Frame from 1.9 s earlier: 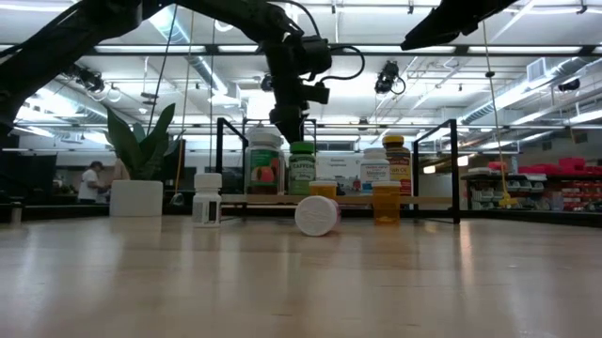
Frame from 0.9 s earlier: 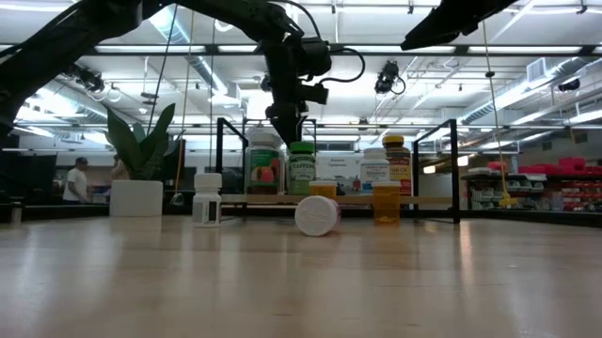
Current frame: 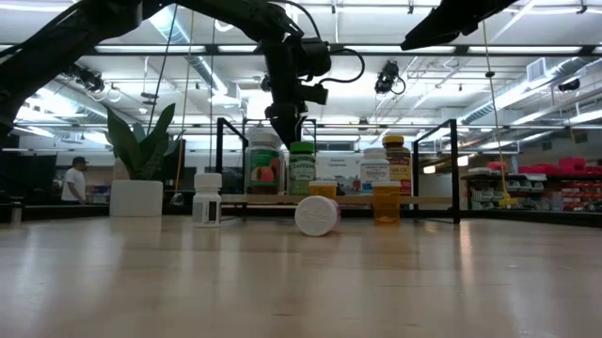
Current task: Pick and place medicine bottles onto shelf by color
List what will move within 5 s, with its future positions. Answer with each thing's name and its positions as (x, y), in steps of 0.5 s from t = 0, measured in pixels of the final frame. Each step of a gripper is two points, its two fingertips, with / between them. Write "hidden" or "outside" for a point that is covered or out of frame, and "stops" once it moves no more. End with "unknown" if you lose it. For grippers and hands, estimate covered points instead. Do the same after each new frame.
robot's left gripper: (298, 149)/(294, 153) (299, 145)/(295, 149) (316, 113)/(314, 117) (316, 85)/(315, 84) (283, 101)/(280, 98) (254, 87)/(250, 83) (224, 97)/(221, 93) (205, 109)/(202, 104) (190, 135)/(186, 130) (209, 101)/(207, 93) (209, 100)/(207, 93)
robot's right gripper: (405, 40)/(401, 48) (405, 40)/(401, 48) (408, 45)/(403, 52) (407, 65)/(402, 70) (391, 76)/(387, 80) (352, 75)/(350, 79) (300, 92)/(300, 93) (264, 102)/(265, 105) (278, 120)/(276, 125) (264, 103)/(265, 110) (272, 123)/(267, 125)

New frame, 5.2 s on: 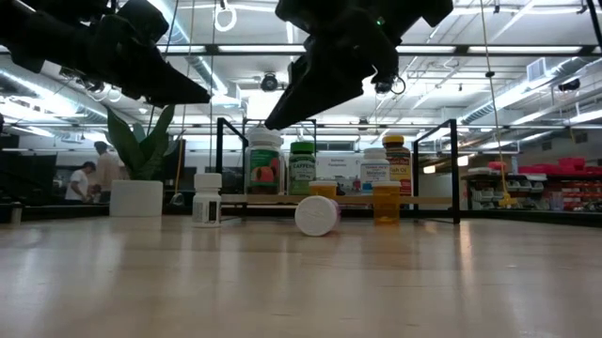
small white pill bottle: (207, 200) (207, 200) (207, 200) (207, 200) (207, 200) (207, 200) (207, 200) (207, 200) (208, 200) (210, 200) (232, 157)
robot's left gripper: (210, 99)/(206, 94) (210, 104)/(207, 100) (214, 96)/(210, 95) (216, 91)/(212, 89) (204, 98)/(199, 96) (182, 89)/(173, 85) (182, 96)/(173, 93) stops
robot's right gripper: (277, 125)/(269, 126) (299, 143)/(300, 143) (291, 136)/(302, 139) (252, 113)/(267, 118) (210, 146)/(227, 148) (196, 134)/(214, 139) (187, 164)/(205, 165) (192, 173)/(209, 175) (196, 179)/(211, 180) (200, 180)/(211, 181) (222, 138)/(231, 141)

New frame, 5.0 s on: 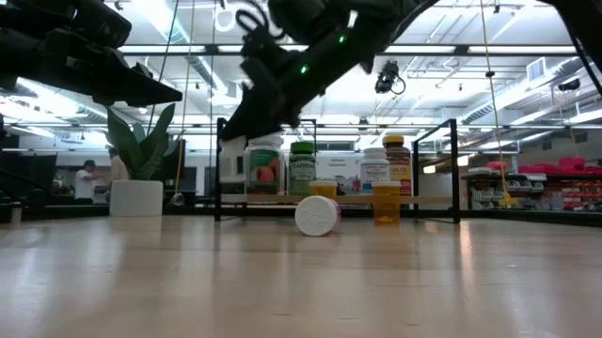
small white pill bottle: (232, 157) (267, 104) (302, 65) (323, 87) (335, 121) (343, 153) (334, 173) (340, 175) (337, 173) (331, 174) (332, 178)
robot's right gripper: (222, 138)/(231, 141) (258, 84)/(264, 90) (295, 46)/(301, 53) (320, 75)/(325, 79) (346, 121)/(353, 122) (332, 140)/(341, 141) (324, 162)/(333, 162) (333, 167)/(343, 167) (325, 161)/(335, 161) (319, 162)/(328, 163) (322, 167)/(332, 167)

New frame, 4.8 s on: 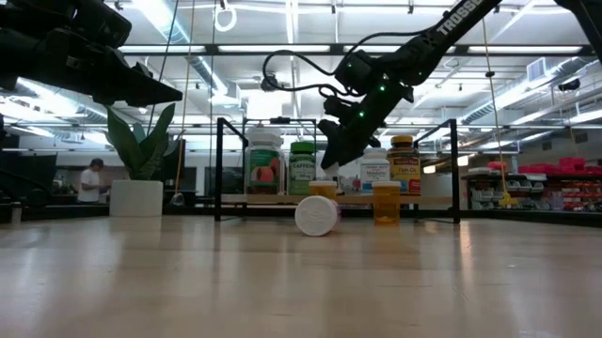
robot's right gripper: (322, 166)/(331, 167) (322, 167)/(333, 168) (313, 130)/(324, 133) (297, 109)/(305, 116) (287, 103)/(296, 110) (281, 100)/(290, 107) (320, 119)/(327, 123) (332, 140)/(340, 141) (321, 161)/(327, 160) (315, 177)/(321, 174) (315, 186)/(322, 182)

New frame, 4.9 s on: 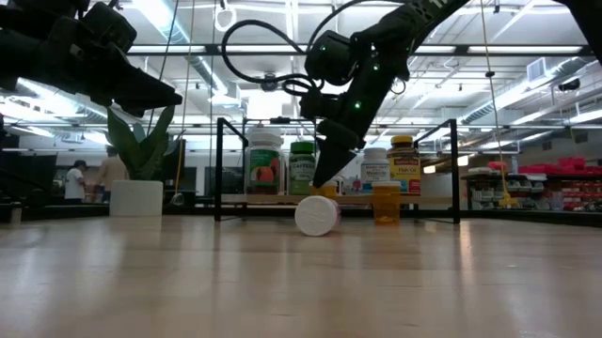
amber pill bottle: (323, 201) (323, 201) (323, 201) (321, 195) (323, 177) (328, 174) (334, 175) (340, 177) stops
robot's right gripper: (315, 184)/(322, 181) (316, 186)/(322, 183) (317, 187)/(323, 184) (315, 181)/(320, 179) (316, 160)/(321, 161) (322, 136)/(327, 138) (330, 155)/(336, 156) (334, 164)/(341, 164) (335, 158)/(344, 157) (346, 137)/(354, 139) (366, 137)/(371, 142)

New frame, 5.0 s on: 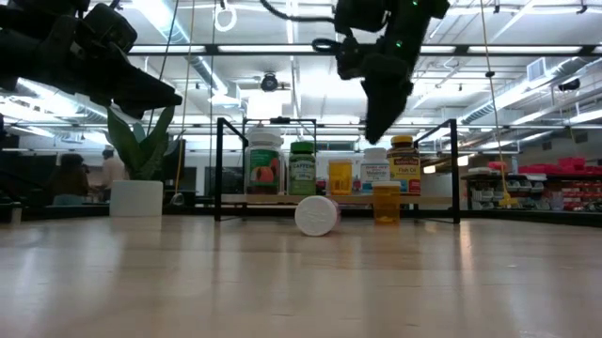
amber pill bottle: (387, 203) (387, 203) (387, 203) (387, 203) (387, 203) (387, 190) (402, 163) (404, 160) (386, 161) (369, 164) (371, 177)
robot's right gripper: (366, 137)/(371, 142) (391, 169)/(399, 168) (379, 178)/(393, 177) (384, 191)/(399, 188) (379, 189)/(391, 186) (383, 186)/(393, 186) (397, 144)/(404, 145) (403, 148)/(410, 143) (372, 147)/(382, 148) (362, 150)/(373, 152) (363, 160)/(374, 161)

